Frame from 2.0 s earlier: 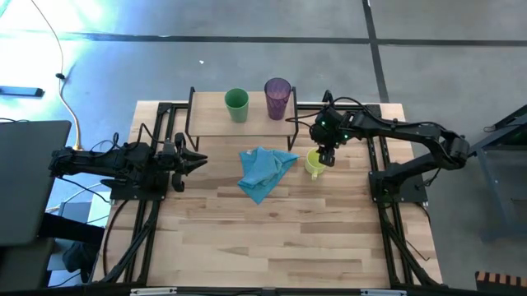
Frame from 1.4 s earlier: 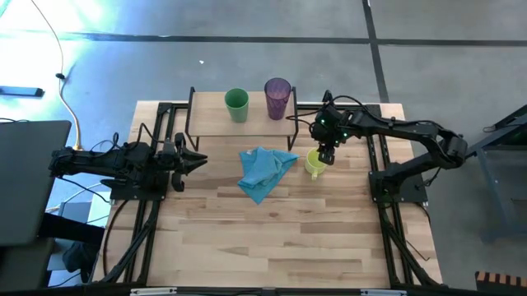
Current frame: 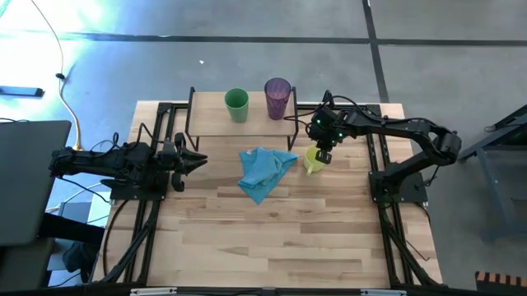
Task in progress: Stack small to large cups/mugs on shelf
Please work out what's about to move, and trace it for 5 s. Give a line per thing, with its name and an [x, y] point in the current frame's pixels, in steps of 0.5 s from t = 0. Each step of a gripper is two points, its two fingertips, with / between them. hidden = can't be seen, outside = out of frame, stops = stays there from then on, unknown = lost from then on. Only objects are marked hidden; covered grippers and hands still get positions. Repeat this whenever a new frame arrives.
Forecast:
yellow mug: [314, 160] [316, 161] [316, 164] [308, 163] [299, 159] [290, 156] [281, 160] [273, 175] [263, 182] [249, 177] [246, 178]
robot's left gripper: [208, 158]/[208, 161] [208, 158]/[208, 161] [208, 158]/[208, 161] [208, 158]/[208, 161] [207, 151]/[207, 154] [197, 131]/[199, 133] [191, 128]/[193, 130] [202, 147]/[203, 150] [203, 154]/[204, 156] stops
robot's right gripper: [316, 147]/[316, 147] [319, 150]/[319, 150] [314, 151]/[314, 151] [313, 153]/[313, 153] [308, 149]/[308, 149] [287, 138]/[287, 138] [283, 137]/[283, 137] [272, 153]/[272, 153] [266, 167]/[266, 167] [246, 163]/[246, 163] [247, 159]/[247, 159]

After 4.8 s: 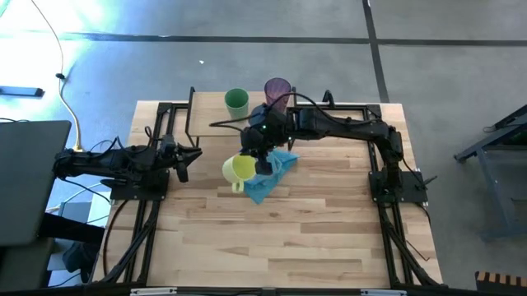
yellow mug: [239, 170] [256, 190] [253, 201] [242, 191] [236, 185] [231, 180] [227, 176] stops
robot's left gripper: [202, 150]/[203, 152] [207, 161]/[207, 163] [212, 185]/[211, 187] [209, 189]/[209, 192] [212, 188]/[212, 191] [214, 193]/[214, 195] [214, 190]/[215, 193] [214, 184]/[214, 187] stops
robot's right gripper: [241, 155]/[241, 155] [255, 174]/[255, 174] [251, 186]/[251, 186] [246, 177]/[246, 177] [237, 167]/[237, 167] [236, 170]/[236, 170] [233, 164]/[233, 164] [232, 161]/[232, 161] [231, 163]/[231, 163] [231, 165]/[231, 165] [233, 169]/[233, 169]

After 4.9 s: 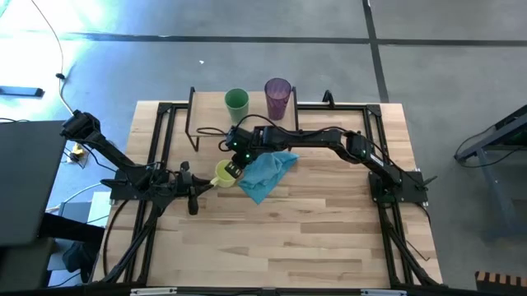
yellow mug: [226, 173] [226, 180] [225, 178] [213, 170] [207, 161] [203, 154] [193, 145] [189, 146] [191, 154] [194, 158] [196, 150]
robot's left gripper: [214, 182]/[214, 184] [214, 186]/[215, 188] [214, 187]/[215, 188] [213, 187]/[213, 187] [215, 188]/[215, 188] [211, 180]/[211, 180] [193, 166]/[193, 166] [189, 164]/[189, 164] [187, 182]/[187, 182] [190, 180]/[190, 180] [193, 174]/[193, 174]
robot's right gripper: [233, 168]/[233, 168] [234, 178]/[236, 176] [234, 179]/[237, 173] [234, 185]/[237, 178] [239, 196]/[241, 189] [263, 215]/[260, 203] [286, 234]/[282, 221] [290, 225]/[286, 213] [288, 220]/[283, 209] [282, 209]/[278, 199] [286, 193]/[283, 183]

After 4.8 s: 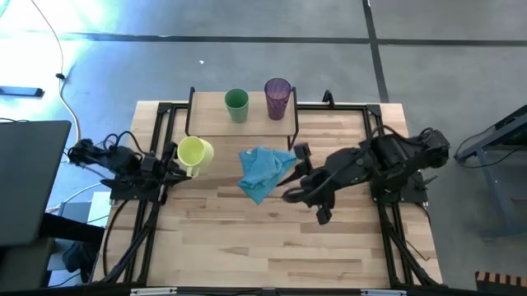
yellow mug: [196, 154] [196, 146] [199, 135] [203, 126] [204, 117] [206, 110] [206, 107] [204, 107] [205, 106] stops
robot's left gripper: [192, 177]/[192, 177] [193, 170]/[193, 170] [197, 156]/[197, 156] [209, 145]/[209, 145] [207, 134]/[207, 134] [210, 130]/[210, 130] [209, 124]/[209, 124] [206, 123]/[206, 123] [208, 123]/[208, 123] stops
robot's right gripper: [282, 197]/[278, 187] [282, 201]/[278, 191] [296, 194]/[293, 184] [301, 195]/[298, 185] [301, 203]/[298, 193] [299, 206]/[296, 197] [301, 213]/[297, 204] [301, 213]/[297, 204] [299, 215]/[295, 206] stops

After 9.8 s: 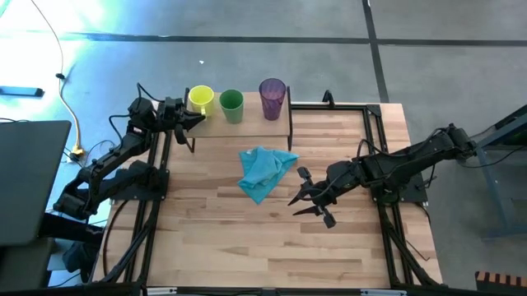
yellow mug: [202, 100] [201, 101] [201, 101] [199, 100] [196, 103] [198, 112] [203, 122] [203, 123] [202, 121] stops
robot's left gripper: [205, 116]/[205, 116] [205, 116]/[205, 116] [205, 116]/[205, 117] [204, 117]/[204, 117] [198, 120]/[198, 121] [199, 131]/[199, 131] [206, 142]/[206, 142] [207, 141]/[207, 141] [210, 140]/[210, 140] [210, 137]/[210, 137] [215, 136]/[215, 136]

